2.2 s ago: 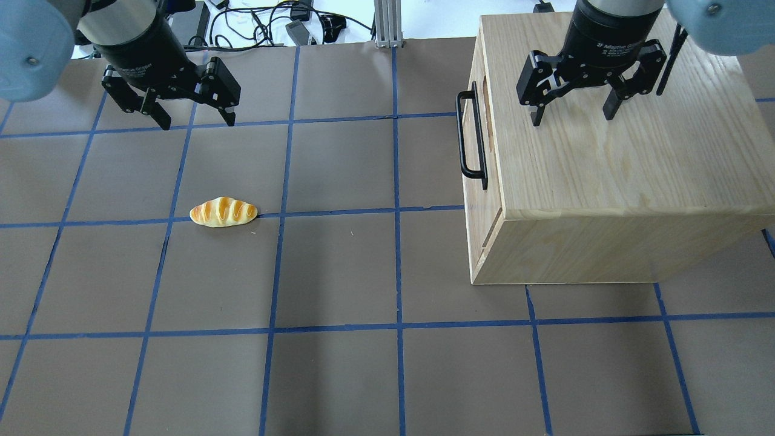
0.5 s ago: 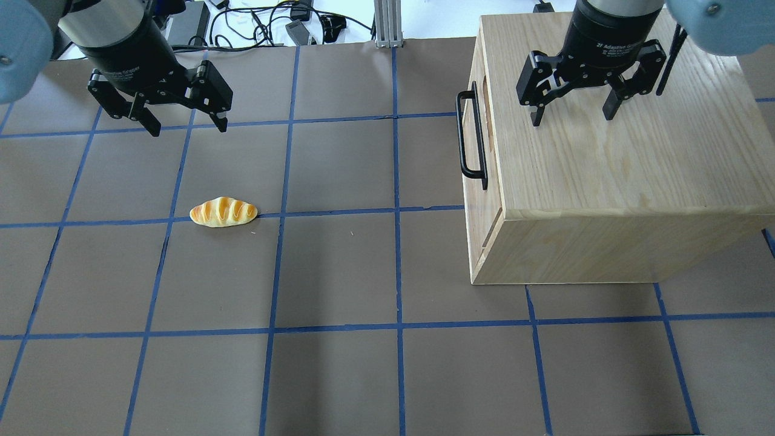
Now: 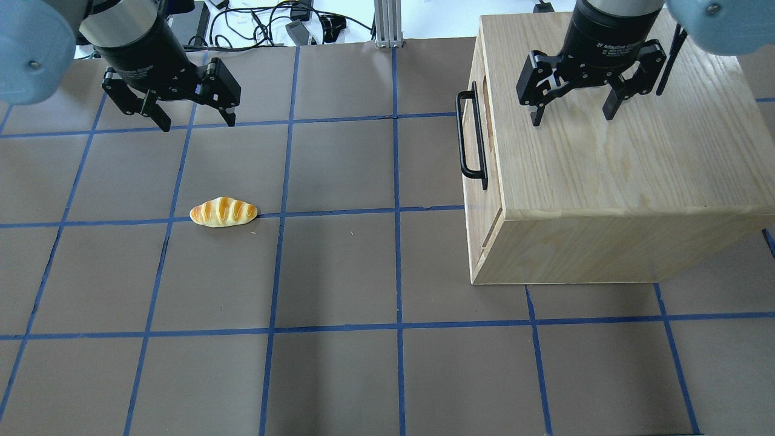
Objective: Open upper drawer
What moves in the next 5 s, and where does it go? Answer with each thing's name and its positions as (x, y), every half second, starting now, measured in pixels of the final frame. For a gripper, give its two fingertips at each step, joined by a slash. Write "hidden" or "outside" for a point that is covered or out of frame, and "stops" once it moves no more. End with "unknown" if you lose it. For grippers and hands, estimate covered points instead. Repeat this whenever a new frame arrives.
robot's left gripper: (171, 126)/(231, 122) (199, 125)/(259, 119) (278, 125)/(335, 115) (351, 133)/(406, 123) (391, 138)/(446, 129) (405, 139)/(458, 130) (410, 140)/(463, 132) (412, 142)/(464, 134) (414, 144)/(465, 137) (418, 146)/(470, 138) (419, 148)/(471, 141)

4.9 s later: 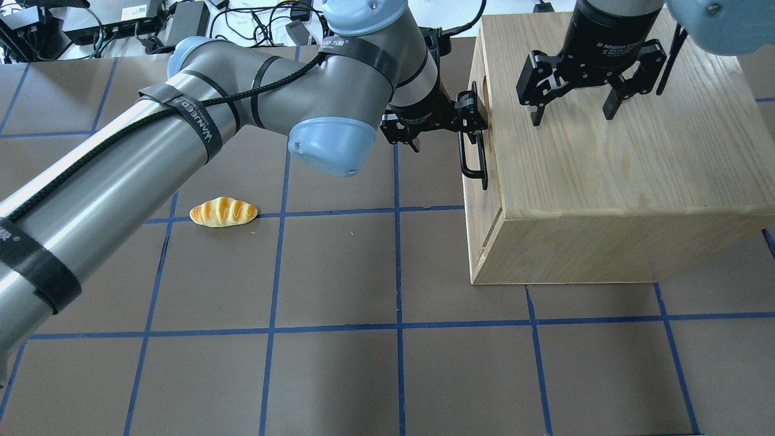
upper wooden drawer with black handle: (581, 137) (581, 137) (575, 137) (570, 137) (565, 137) (560, 137) (555, 137) (543, 137) (535, 138) stops
robot's left gripper: (420, 147)/(471, 140) (417, 149)/(467, 142) (407, 147)/(457, 142) (403, 144)/(454, 139) (399, 144)/(450, 140) (393, 142)/(444, 138) (386, 141)/(436, 137) (376, 140)/(426, 137) (368, 139)/(419, 135) stops

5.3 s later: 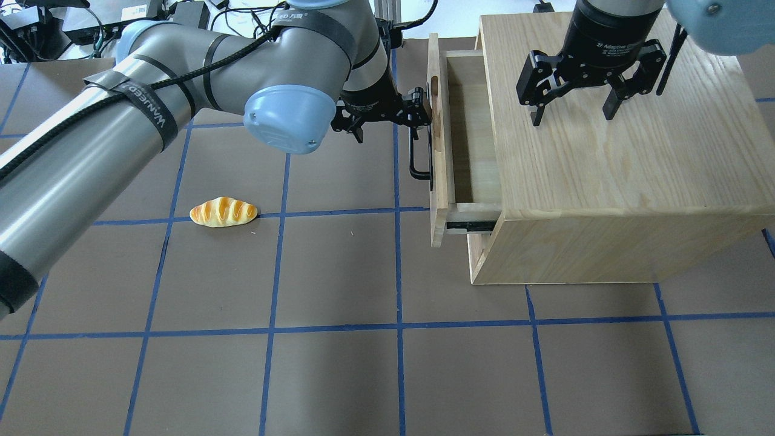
upper wooden drawer with black handle: (530, 138) (517, 138) (508, 138) (499, 138) (491, 137) (483, 138) (478, 139) stops
robot's left gripper: (361, 137)/(412, 135) (345, 130)/(395, 128) (342, 129)/(392, 127) (334, 127)/(384, 127) (327, 124)/(376, 125) (319, 124)/(368, 125) (310, 122)/(361, 123) (284, 105)/(338, 106) (210, 93)/(268, 91) (157, 105)/(218, 101) (158, 129)/(219, 125)

